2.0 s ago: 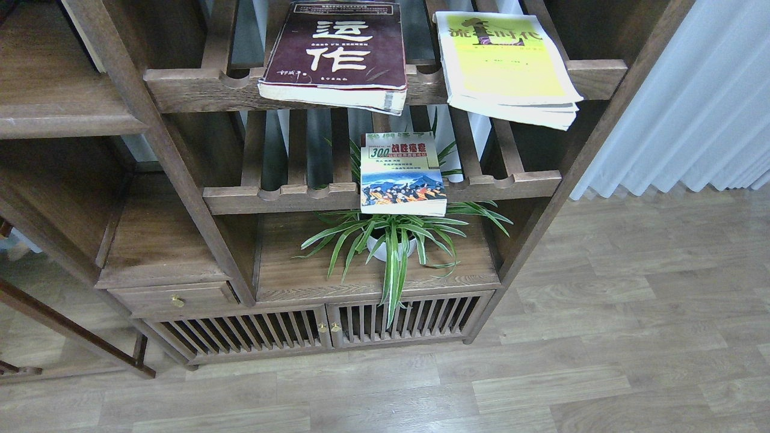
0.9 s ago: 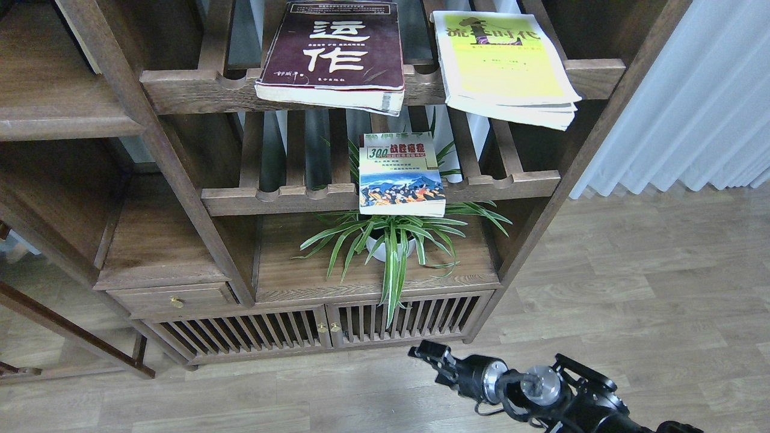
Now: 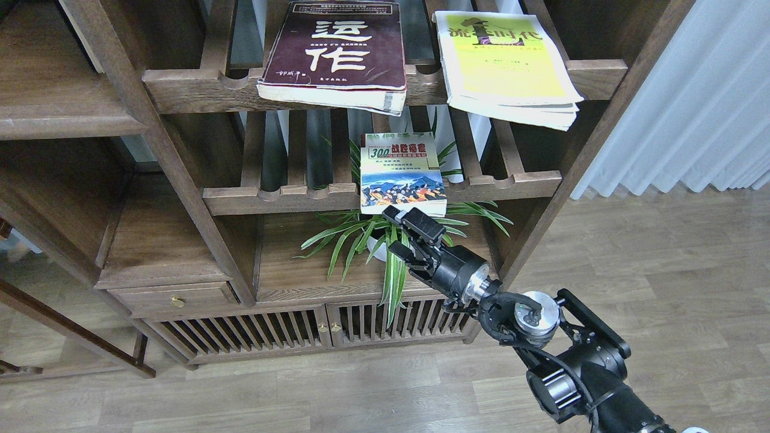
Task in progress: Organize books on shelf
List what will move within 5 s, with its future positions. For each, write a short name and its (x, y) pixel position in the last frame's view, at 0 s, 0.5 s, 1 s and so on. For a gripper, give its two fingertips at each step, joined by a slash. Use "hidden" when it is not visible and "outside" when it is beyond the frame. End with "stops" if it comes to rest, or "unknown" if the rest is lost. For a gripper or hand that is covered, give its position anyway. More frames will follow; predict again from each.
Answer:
book with blue mountain photo cover: (403, 173) (403, 173) (403, 173) (391, 184) (376, 202) (367, 288) (358, 324) (366, 341) (372, 363) (360, 366) (349, 366)
left gripper: outside outside outside outside outside (266, 397)/(260, 430) (298, 365)/(287, 401) (310, 374)/(301, 410) (300, 372)/(295, 408) (309, 358)/(302, 393) (318, 343)/(310, 377)
right gripper: (385, 210)/(391, 247) (389, 194)/(399, 232) (395, 189)/(404, 221) (385, 207)/(395, 233) (372, 234)/(383, 254) (363, 315)/(377, 335) (354, 350)/(369, 368) (363, 365)/(377, 385) (368, 385)/(382, 404) (357, 390)/(370, 409) (346, 391)/(359, 411)

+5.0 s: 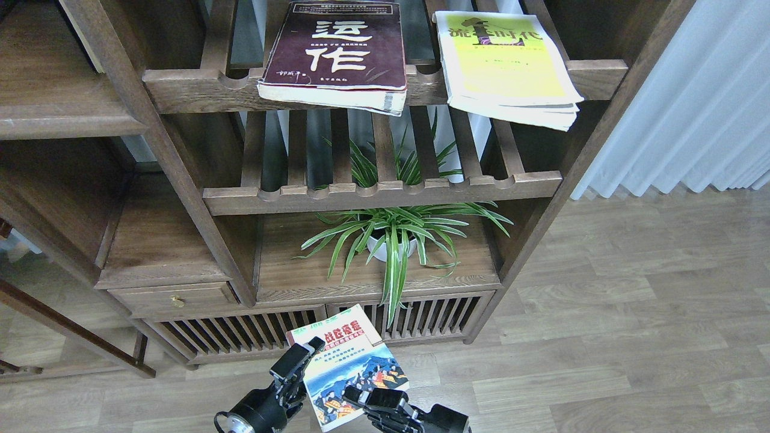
book with blue mountain photo cover: (349, 366) (344, 368) (343, 369) (356, 356) (354, 355) (347, 355) (351, 350) (305, 348) (197, 348) (91, 337) (16, 223)
left gripper: (319, 343)/(310, 376) (318, 339)/(310, 371) (322, 341)/(316, 369) (335, 344)/(331, 377) (329, 355)/(328, 391) (318, 344)/(317, 377) (328, 338)/(325, 363) (283, 336)/(280, 356) (178, 331)/(176, 349) (84, 327)/(82, 343) outside
right gripper: (345, 391)/(359, 411) (337, 397)/(352, 416) (328, 397)/(343, 416) (340, 379)/(355, 401) (337, 380)/(352, 403) (331, 384)/(346, 407) (332, 385)/(348, 409) (336, 389)/(351, 414) (341, 397)/(355, 423) (347, 403)/(359, 428) (348, 382)/(360, 406)

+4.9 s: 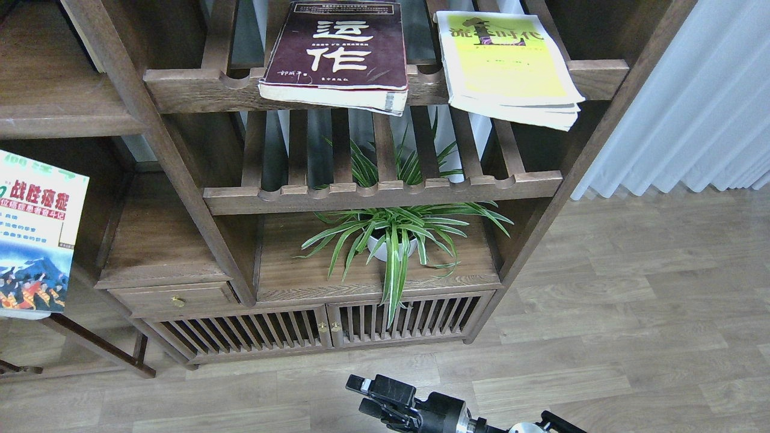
book with blue mountain photo cover: (17, 233) (12, 139) hidden hidden hidden (6, 51) (2, 28) (6, 19) (18, 27) (29, 56) (31, 57)
right gripper: (348, 382)/(360, 407) (351, 375)/(363, 401) (353, 378)/(366, 403) (353, 381)/(366, 407) (354, 385)/(366, 410) (356, 388)/(368, 414) (357, 392)/(368, 418) (355, 400)/(366, 426) (355, 403)/(366, 429) (355, 402)/(366, 428) (358, 397)/(368, 425)

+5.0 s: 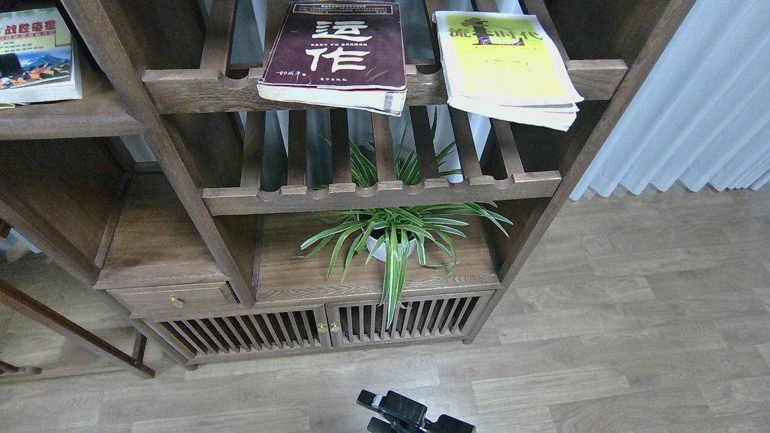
yellow book with white border: (507, 67) (507, 67) (507, 67) (507, 67) (507, 67) (511, 62) (547, 29) (536, 139) (430, 277) (380, 330) (378, 338)
left gripper: (19, 61)/(12, 82) (70, 228)/(46, 247) (202, 324)/(180, 343) (200, 349)/(177, 372) (199, 365)/(175, 390) (198, 371)/(174, 396) (199, 377)/(175, 402) (223, 395)/(199, 424) (270, 364)/(259, 397) (325, 343)/(322, 377) (354, 333)/(347, 369)
right gripper: (359, 397)/(368, 425) (363, 389)/(373, 417) (371, 282)/(368, 306) (435, 191)/(421, 221) (478, 116)/(464, 156) (502, 59)/(499, 112) (550, 51)/(553, 91) (538, 204)/(537, 242) (442, 310)/(448, 344) (387, 349)/(398, 379) (376, 358)/(390, 389)

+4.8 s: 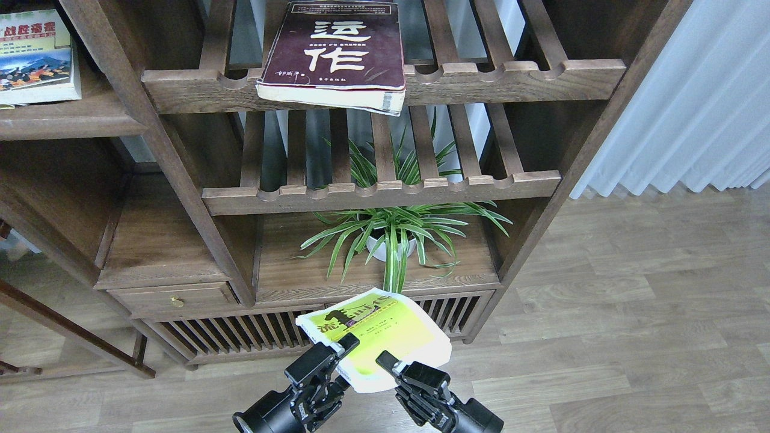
book with blue mountain photo cover: (31, 57) (31, 57) (31, 57) (31, 57) (31, 57) (31, 57) (34, 50) (37, 40) stops
yellow book with white border: (375, 337) (381, 339) (380, 338) (343, 334) (183, 329) (71, 260) (17, 172) (2, 130) hidden hidden (4, 12)
left gripper: (355, 340)/(348, 376) (352, 323)/(345, 357) (344, 318)/(341, 345) (305, 326)/(305, 345) (154, 316)/(152, 333) (45, 248)/(42, 264) (4, 202)/(1, 218) outside outside outside outside
right gripper: (380, 357)/(393, 387) (371, 360)/(385, 391) (363, 364)/(379, 397) (358, 374)/(366, 402) (365, 382)/(370, 408) (369, 377)/(376, 403) (371, 373)/(378, 399) (373, 374)/(381, 401) (375, 376)/(383, 403) (376, 379)/(384, 407) (376, 387)/(386, 415)

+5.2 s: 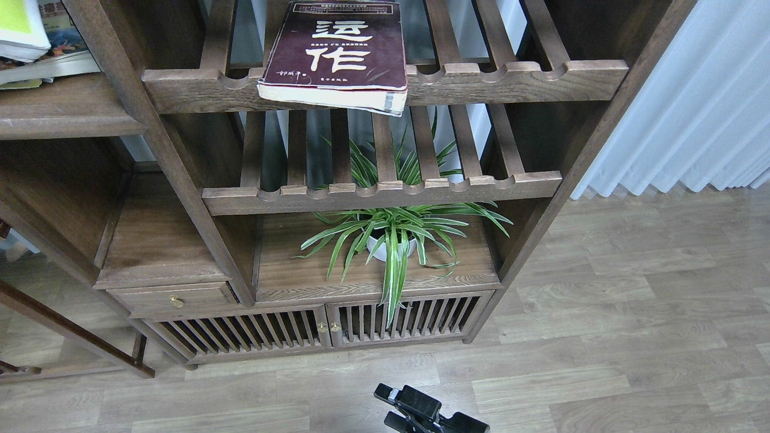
yellow book with white border: (4, 12) (10, 21) (17, 30) stops
left gripper: outside outside outside outside (38, 169)/(10, 186) (113, 356)/(81, 380) outside outside outside outside outside
right gripper: (377, 390)/(386, 419) (377, 390)/(387, 419) (378, 391)/(387, 420) (378, 391)/(388, 420) (379, 393)/(389, 422) (382, 397)/(392, 426) (384, 355)/(390, 382) (386, 289)/(384, 311) (370, 219)/(371, 246) (337, 142)/(352, 176) (315, 89)/(339, 130)

